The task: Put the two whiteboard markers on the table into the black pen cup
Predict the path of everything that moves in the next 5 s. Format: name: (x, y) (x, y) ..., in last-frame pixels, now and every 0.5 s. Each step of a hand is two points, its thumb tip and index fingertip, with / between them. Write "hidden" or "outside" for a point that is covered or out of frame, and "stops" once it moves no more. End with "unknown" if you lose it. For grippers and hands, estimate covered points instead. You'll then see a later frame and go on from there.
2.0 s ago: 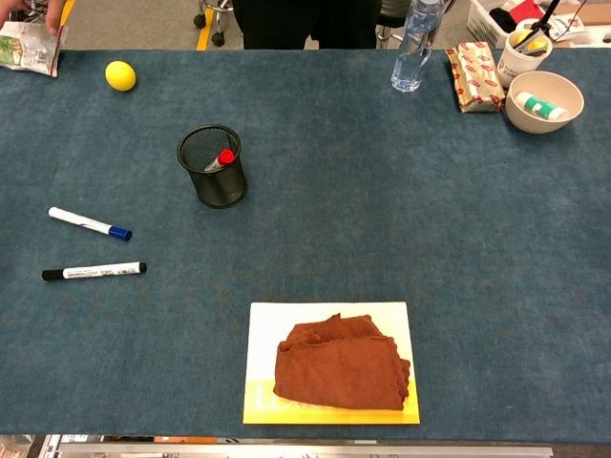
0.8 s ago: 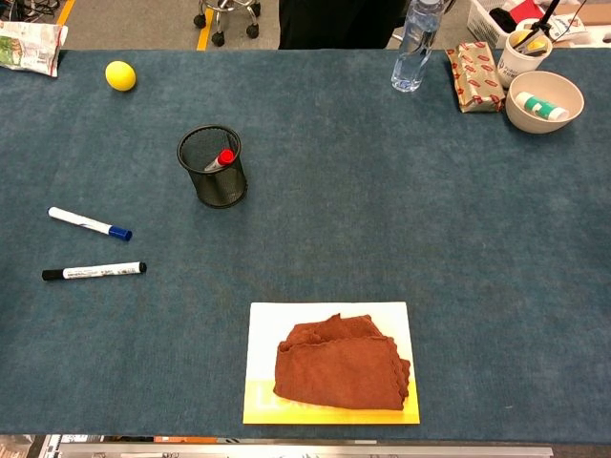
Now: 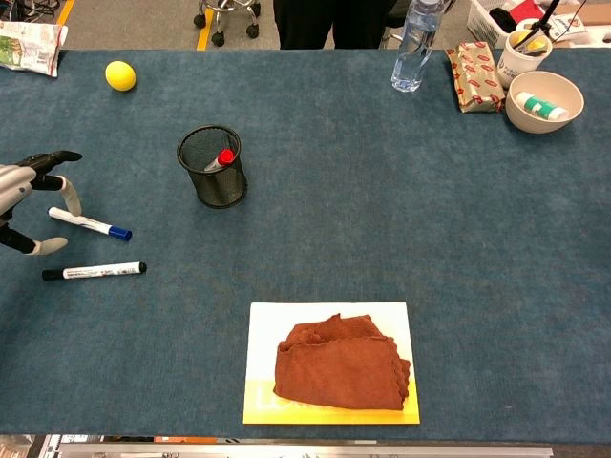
whiteboard marker with blue cap: (90, 223) (90, 223) (90, 223) (92, 226) (94, 231) (92, 235) (94, 233) (103, 200) (123, 142) (157, 114) (194, 114)
left robot hand: (65, 241)/(76, 213) (77, 234)/(89, 207) (79, 231)/(90, 212) (88, 237)/(98, 219) (100, 245)/(109, 228) (102, 246)/(108, 232) (107, 242)/(111, 230) (119, 209)/(121, 196) (140, 150)/(140, 135) (171, 120)/(169, 103) (203, 117)/(202, 101)

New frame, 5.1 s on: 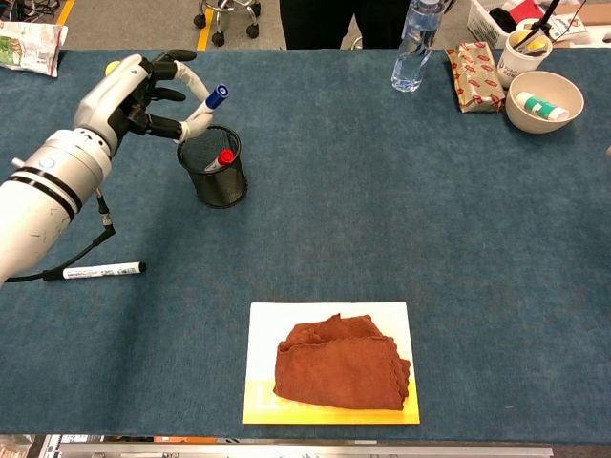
whiteboard marker with blue cap: (201, 114) (198, 115) (206, 121) (219, 150) stops
left robot hand: (210, 116)/(208, 100) (207, 114)/(204, 101) (214, 119)/(205, 98) (220, 143)/(192, 74) (184, 149)/(182, 95) (126, 181)/(129, 139) (94, 234)/(103, 200) (98, 264)/(110, 231) (113, 273)/(124, 241) (114, 277)/(122, 247) (110, 279)/(115, 252)

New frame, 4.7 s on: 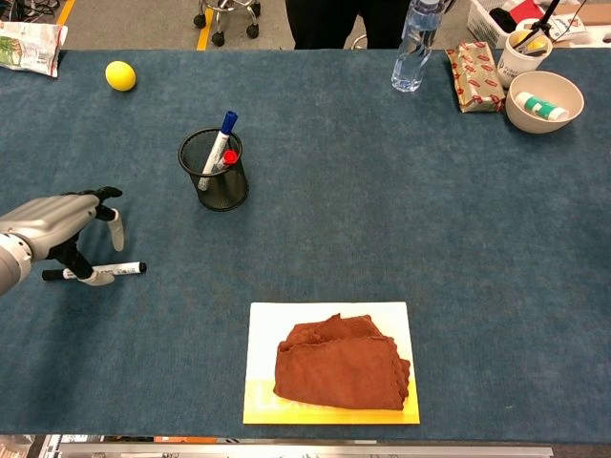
whiteboard marker with black cap: (95, 271) (95, 271) (95, 271) (95, 271) (94, 272) (93, 271) (95, 247) (100, 224) (111, 202) (134, 172) (160, 145)
left robot hand: (113, 278)/(119, 249) (108, 280)/(112, 254) (103, 282)/(105, 258) (100, 282)/(99, 262) (96, 279)/(93, 266) (96, 278)/(91, 266) (99, 255)/(91, 243) (104, 232)/(95, 221) (116, 211)/(106, 199) (141, 182)/(129, 170) (168, 154)/(154, 143)

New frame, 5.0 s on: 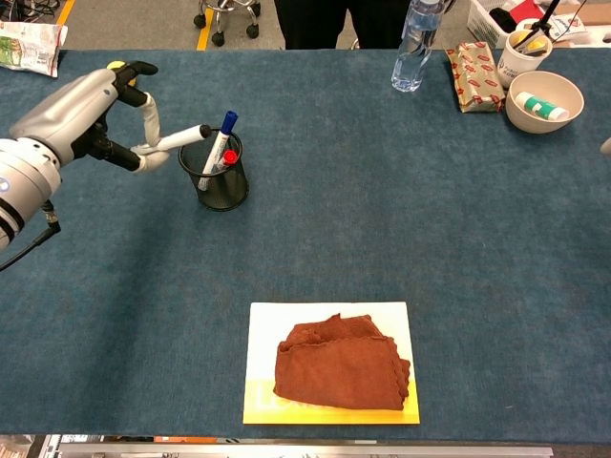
whiteboard marker with black cap: (160, 145) (210, 133) (240, 128) (233, 125) (227, 134) (223, 145) (216, 153) stops
left robot hand: (168, 154)/(154, 143) (215, 142)/(201, 132) (247, 137)/(232, 128) (239, 134)/(224, 126) (228, 135)/(216, 124) (214, 139)/(207, 123) (177, 153)/(178, 128) (92, 174)/(100, 138) outside outside outside

